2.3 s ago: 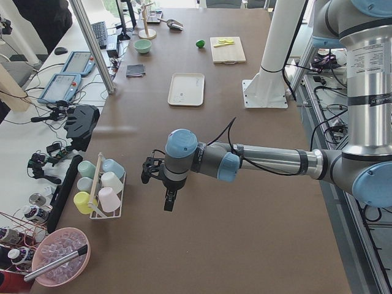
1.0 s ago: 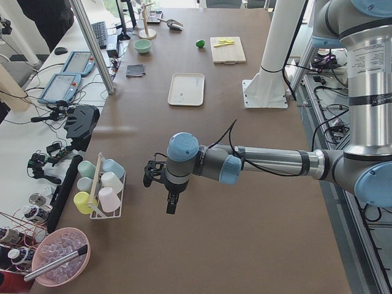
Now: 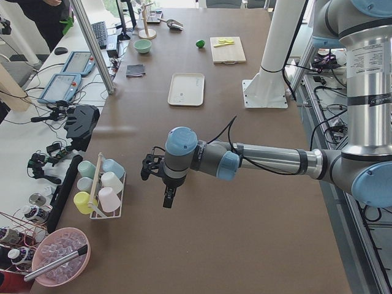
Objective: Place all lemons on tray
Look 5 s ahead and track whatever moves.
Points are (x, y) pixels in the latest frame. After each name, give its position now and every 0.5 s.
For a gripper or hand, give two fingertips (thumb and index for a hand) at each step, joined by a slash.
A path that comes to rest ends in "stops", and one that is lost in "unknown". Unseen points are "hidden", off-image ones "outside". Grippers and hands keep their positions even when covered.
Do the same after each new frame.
green lime: (200, 43) (200, 43) (200, 43) (200, 43) (200, 43) (200, 43) (200, 43) (199, 43) (197, 41) (195, 40) (191, 40)
person's hand: (60, 2)/(57, 5) (47, 4)/(46, 8) (40, 5)/(39, 9) (43, 4)/(41, 9) (47, 6)/(46, 12) (49, 8)/(50, 15) (47, 11)/(48, 16) (48, 11)/(48, 16) (53, 7)/(51, 12) (57, 4)/(55, 8) (59, 2)/(56, 6)
robot's left gripper: (167, 205)/(172, 184) (165, 193)/(172, 173) (160, 191)/(168, 171) (157, 197)/(165, 178) (156, 191)/(163, 171) (156, 184)/(163, 165) (157, 181)/(164, 163) (160, 178)/(168, 161) (163, 172)/(172, 157) (163, 167)/(174, 153) (170, 159)/(182, 148)
robot's right gripper: (196, 2)/outside (194, 1)/outside (193, 7)/(191, 4) (193, 17)/(191, 13) (193, 29)/(192, 25) (196, 38)/(194, 33) (199, 44)/(196, 39) (200, 46)/(198, 41) (200, 46)/(198, 43) (196, 43)/(194, 40) (190, 41)/(189, 39)

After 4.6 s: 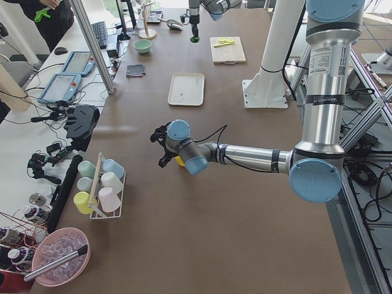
yellow lemon: (182, 160) (182, 160) (183, 159) (185, 157) hidden hidden (183, 88) (184, 89) stops
green lime: (195, 39) (190, 40) (187, 41) (186, 43) (185, 52) (184, 60) hidden hidden (185, 80) hidden hidden
person's hand: (59, 2)/(56, 7) (59, 2)/(56, 6) outside outside outside (49, 1)/(46, 2) (49, 1)/(45, 2) (47, 4)/(45, 7) (45, 7)/(44, 11) stops
robot's left gripper: (164, 165)/(176, 152) (171, 159)/(184, 148) (174, 162)/(186, 152) (178, 157)/(186, 149) (176, 128)/(181, 118) (175, 106)/(177, 96) (181, 94)/(182, 85) (183, 91)/(184, 82) (184, 94)/(185, 85) (184, 97)/(185, 87) (177, 95)/(180, 83)
robot's right gripper: (194, 42)/(193, 39) (189, 41)/(188, 39) (186, 43)/(185, 41) (184, 45)/(184, 43) (185, 51)/(184, 49) (183, 63)/(183, 60) (185, 75)/(184, 72) (185, 82)/(185, 79) (180, 74)/(180, 69) (176, 62)/(177, 59) (175, 46)/(175, 43)

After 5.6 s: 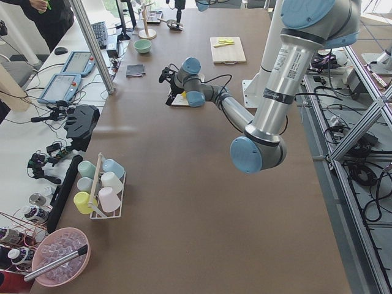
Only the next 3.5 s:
person's hand: (47, 4)/(47, 9) (50, 4)/(49, 9) (54, 4)/(52, 10) (54, 7)/(52, 12) (52, 11)/(51, 16) (51, 15)/(49, 21) (54, 11)/(53, 17) (57, 7)/(56, 13)
robot's left gripper: (167, 105)/(173, 93) (154, 138)/(160, 124) (151, 188)/(159, 171) (158, 211)/(164, 189) stops
robot's right gripper: (176, 27)/(176, 23) (180, 18)/(179, 13) (186, 9)/(184, 5) (190, 2)/outside (190, 3)/outside (188, 5)/(188, 1) stops

